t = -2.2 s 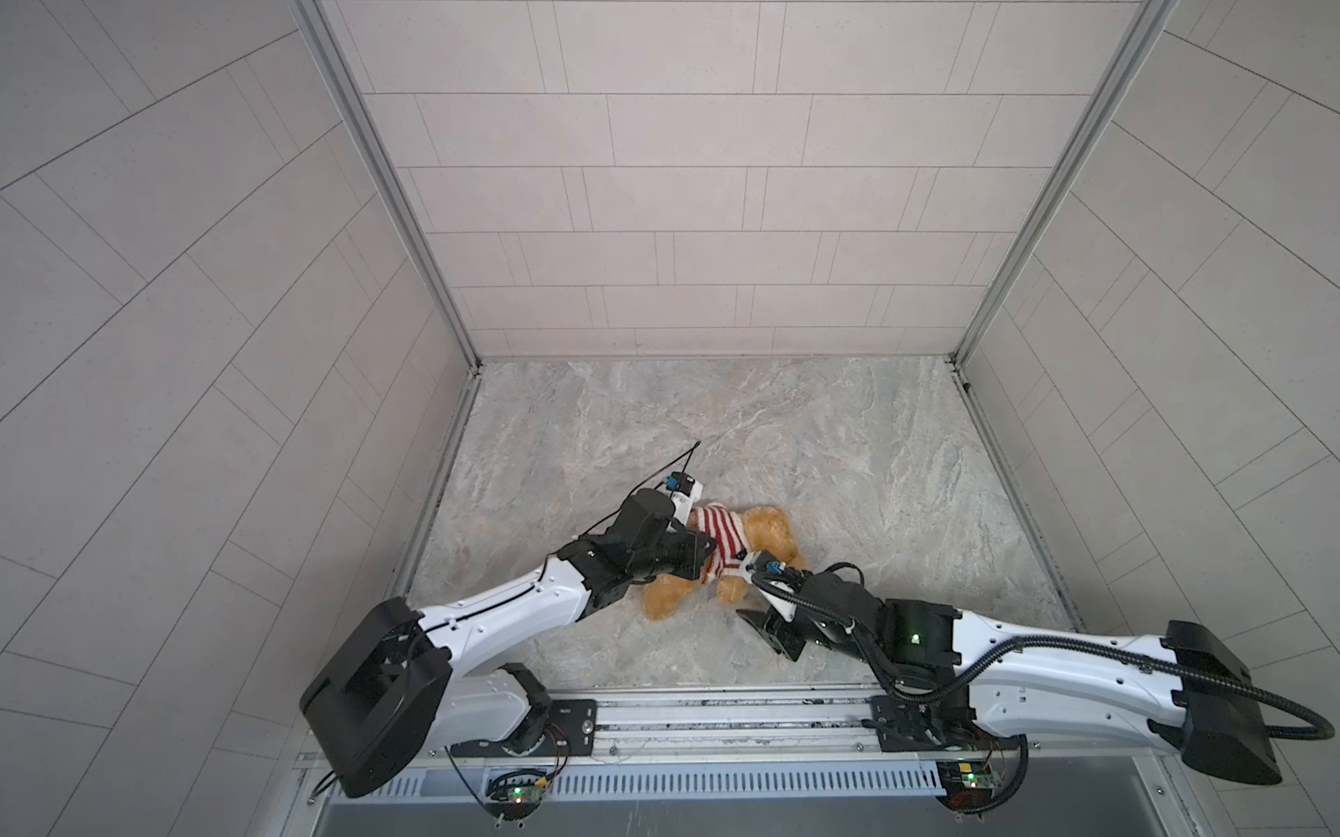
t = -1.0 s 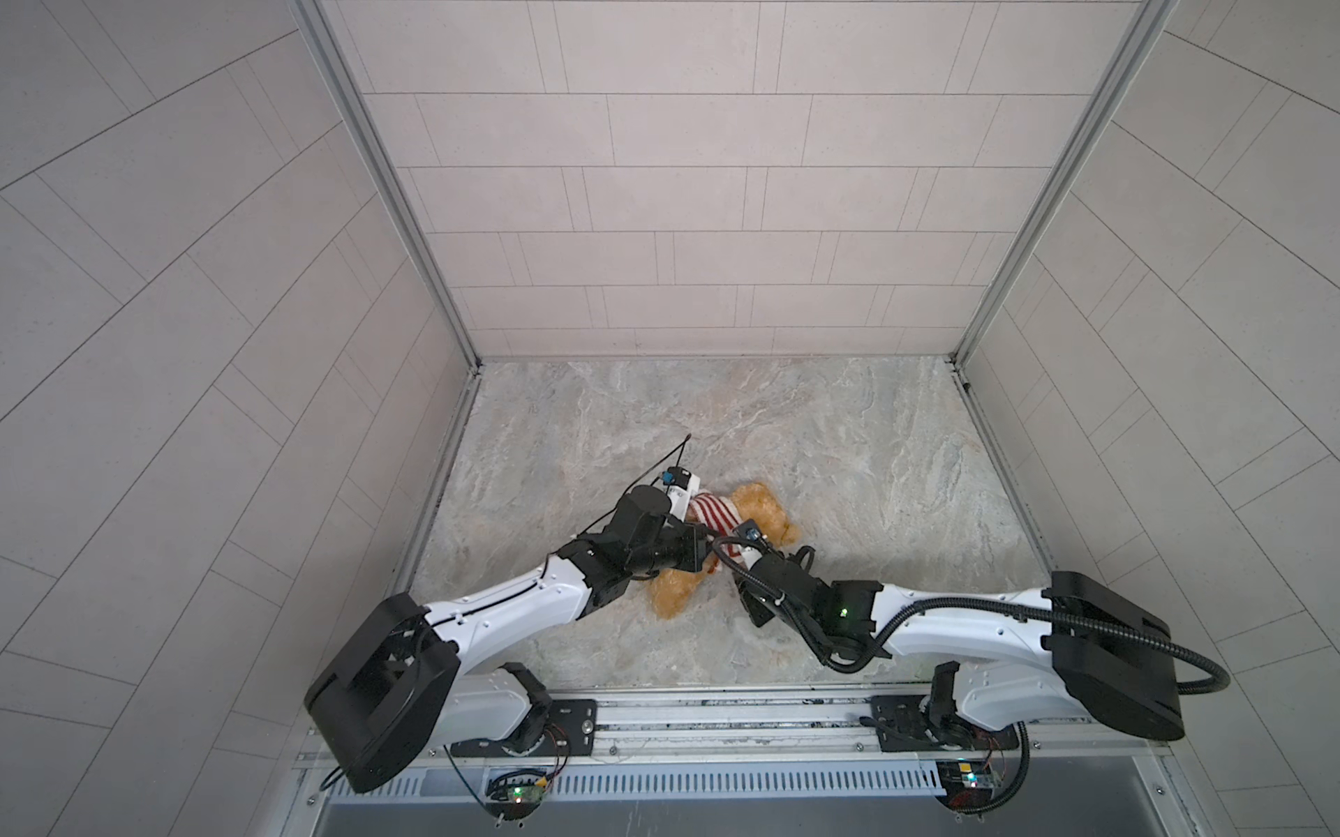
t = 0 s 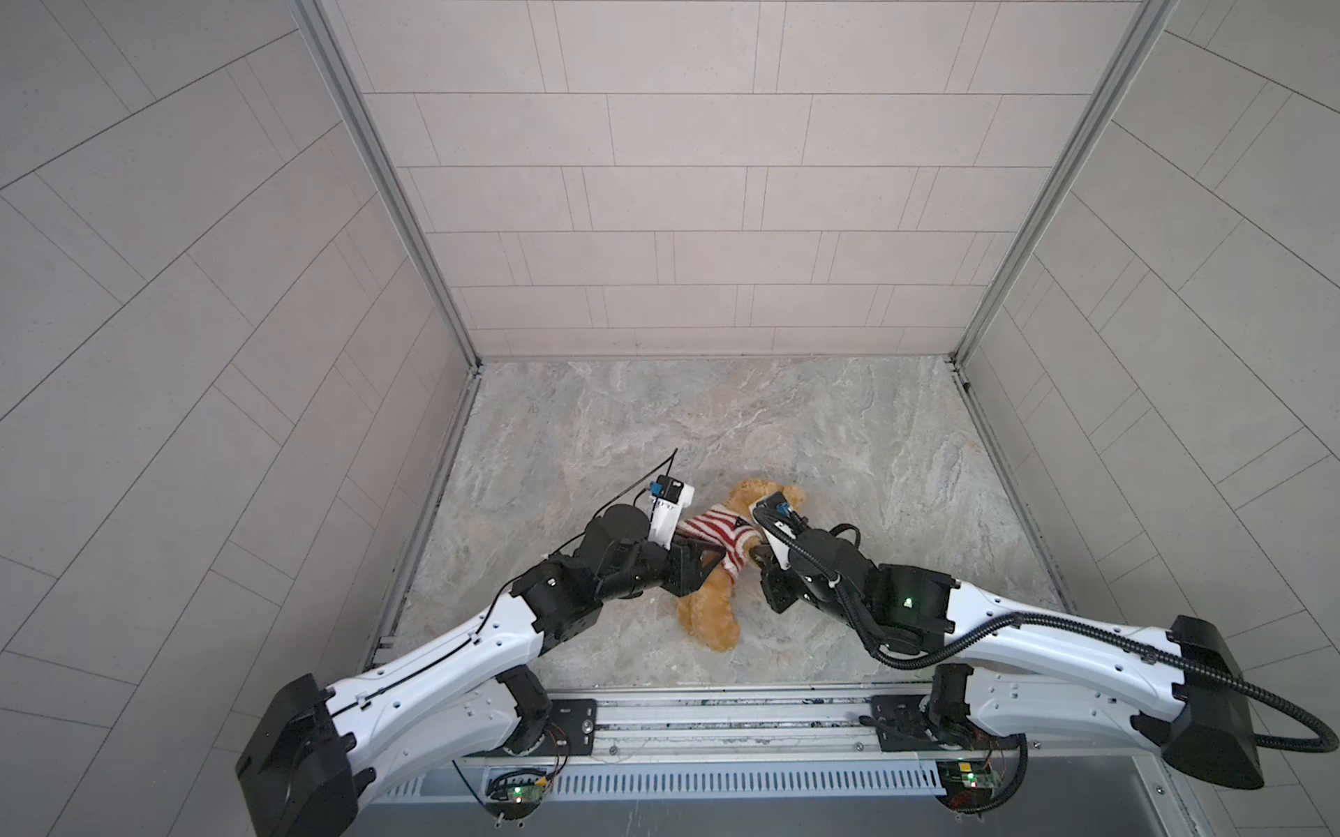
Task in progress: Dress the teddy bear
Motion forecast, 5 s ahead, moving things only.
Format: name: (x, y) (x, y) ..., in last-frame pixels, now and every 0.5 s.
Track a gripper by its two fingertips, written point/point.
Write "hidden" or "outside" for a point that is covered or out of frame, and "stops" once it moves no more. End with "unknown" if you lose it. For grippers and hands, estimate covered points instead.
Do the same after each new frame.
right gripper: (750, 552)/(760, 544) (750, 559)/(762, 549) (751, 566)/(763, 555) (752, 569)/(764, 558) (752, 560)/(764, 552) (752, 560)/(764, 550) (745, 561)/(758, 550) (747, 561)/(768, 548) (785, 559)/(812, 542) (798, 561)/(817, 542) (794, 552)/(814, 538)

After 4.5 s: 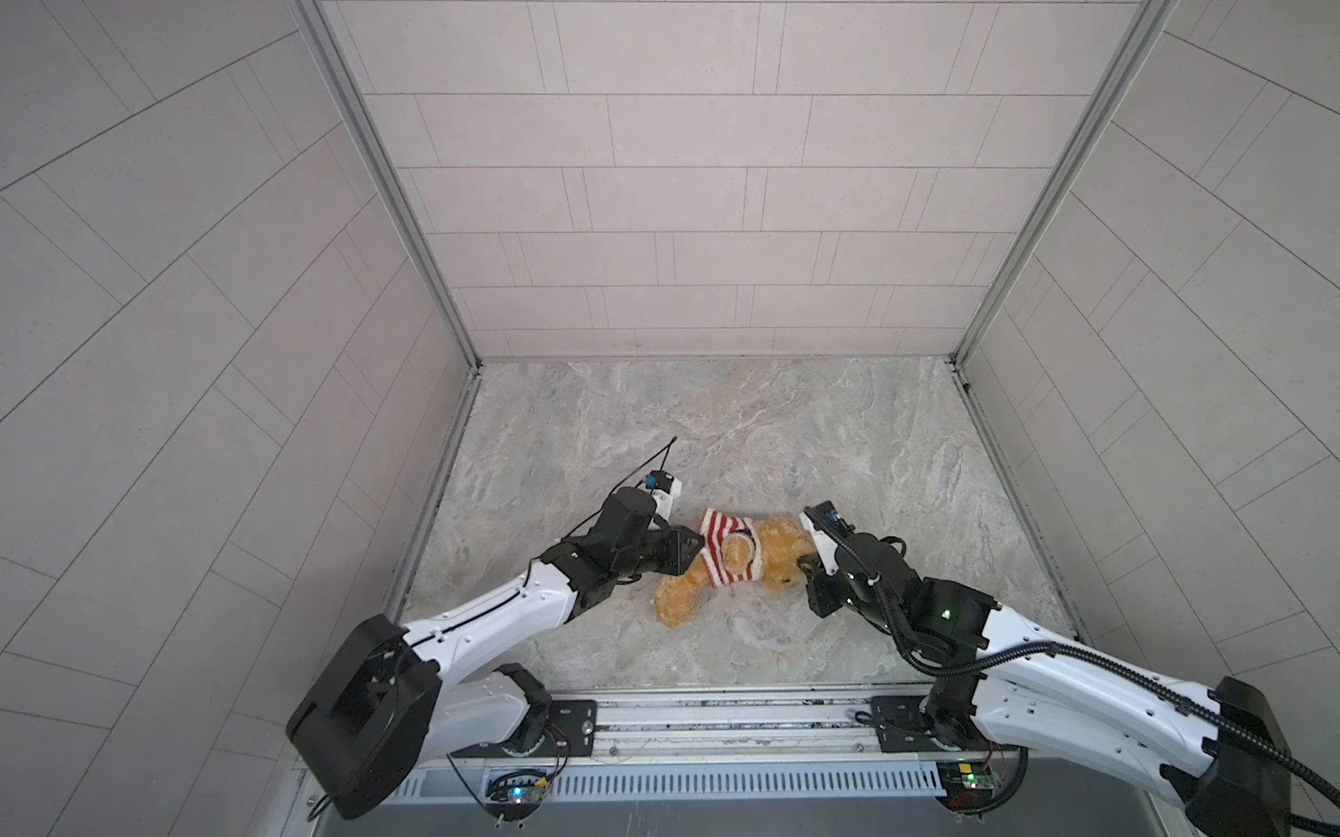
brown teddy bear: (739, 559) (736, 555) (735, 552) (735, 553) (730, 552) (713, 537) (703, 523) (703, 517) (703, 516) (703, 511) (711, 520)
red and white striped sweater: (731, 548) (728, 544) (727, 542) (730, 543) (727, 544) (711, 529) (703, 517) (703, 513) (703, 512) (703, 507) (712, 518)
left gripper: (703, 538)/(701, 548) (714, 547)/(709, 557) (722, 547)/(716, 557) (724, 537)/(720, 547) (715, 528)/(711, 538) (691, 499)/(689, 509) (673, 484)/(671, 495) (670, 481)/(668, 492) (670, 481)/(668, 492) (668, 481)/(666, 492) (672, 498)/(667, 516)
right gripper: (798, 561)/(817, 542) (794, 552)/(814, 538) (791, 546)/(812, 536) (793, 547)/(815, 536) (794, 547)/(818, 533) (771, 548)/(799, 532) (748, 557)/(773, 540) (737, 567)/(758, 549) (728, 557)/(746, 543) (727, 551)/(740, 540) (743, 553)/(756, 543)

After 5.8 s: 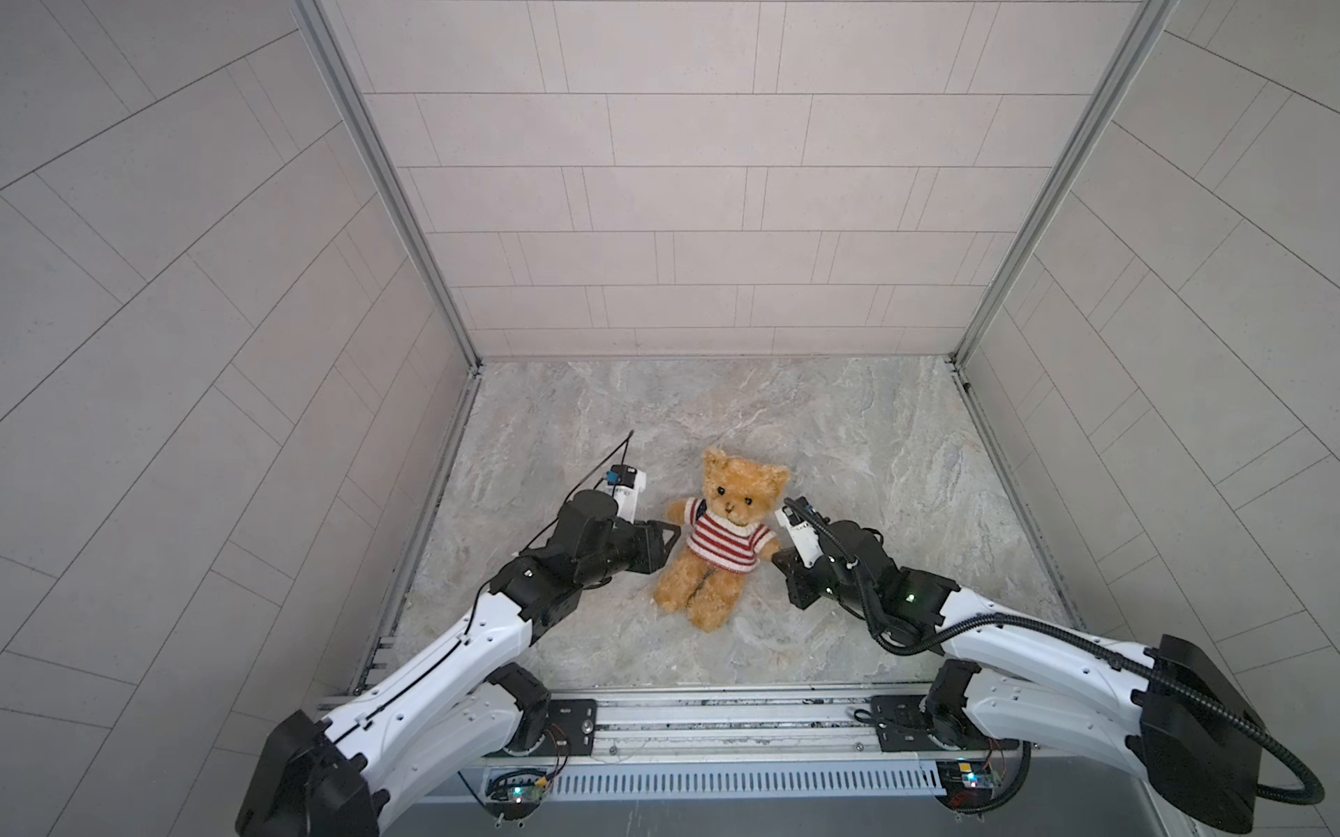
left gripper: (680, 527)/(668, 557) (727, 541)/(719, 557) (742, 537)/(735, 555) (736, 532)/(730, 552) (722, 536)/(718, 557) (718, 540)/(714, 561) (726, 545)/(722, 556) (730, 556)/(724, 566) (716, 540)/(706, 566) (564, 524)/(629, 508) (518, 496)/(603, 484)
right gripper: (770, 559)/(785, 548) (772, 557)/(785, 548) (776, 556)/(789, 547) (782, 555)/(796, 547) (789, 557)/(801, 548) (791, 559)/(804, 548) (795, 554)/(807, 545) (796, 532)/(810, 524) (801, 512)/(830, 501) (847, 502)/(894, 496) (879, 497)/(935, 493)

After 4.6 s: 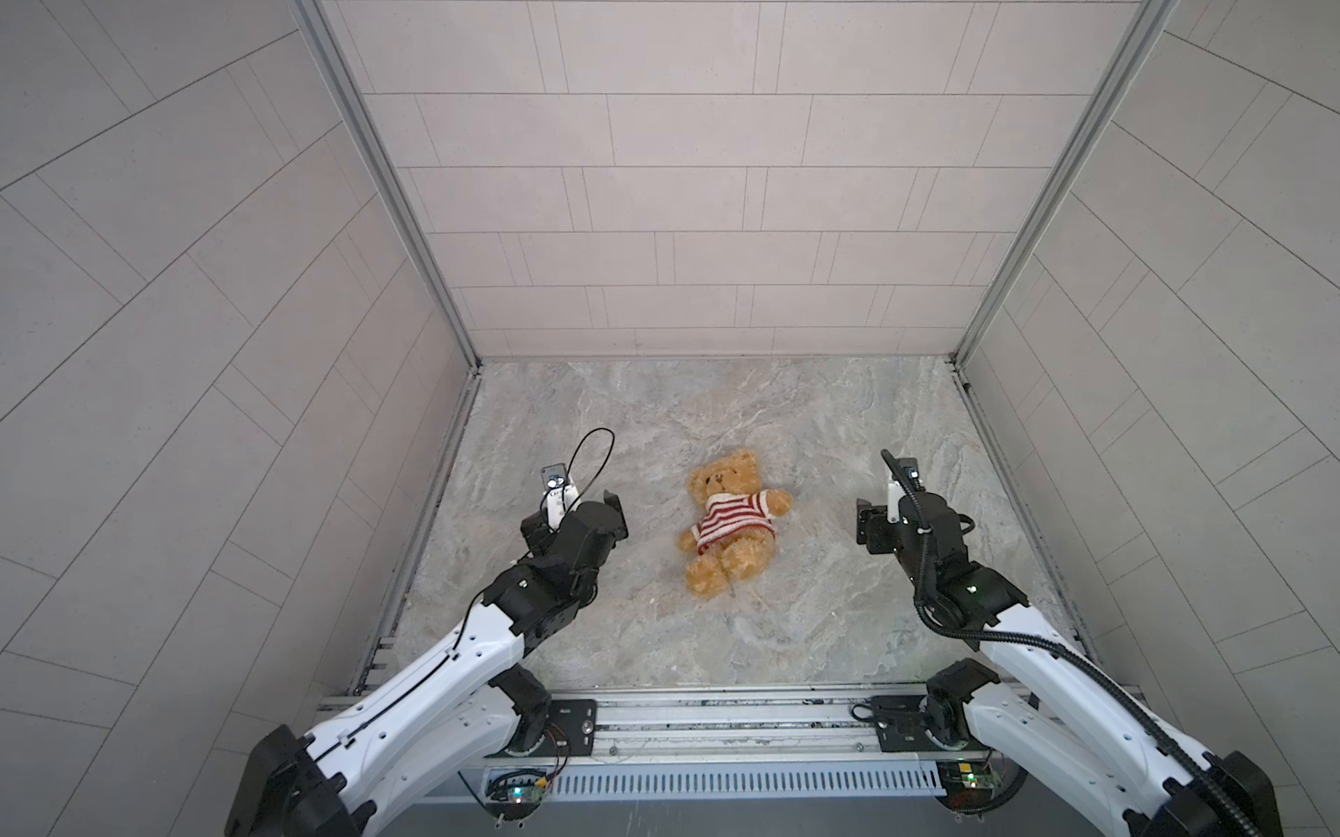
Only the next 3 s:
left gripper: (528, 521)/(611, 494) (515, 490)/(601, 481) (505, 496)/(586, 485) (500, 485)/(574, 469) (507, 477)/(579, 465) stops
right gripper: (858, 500)/(909, 496) (884, 496)/(942, 492) (892, 494)/(959, 496) (894, 485)/(959, 492) (884, 479)/(946, 485) (872, 468)/(934, 474) (865, 467)/(925, 469)

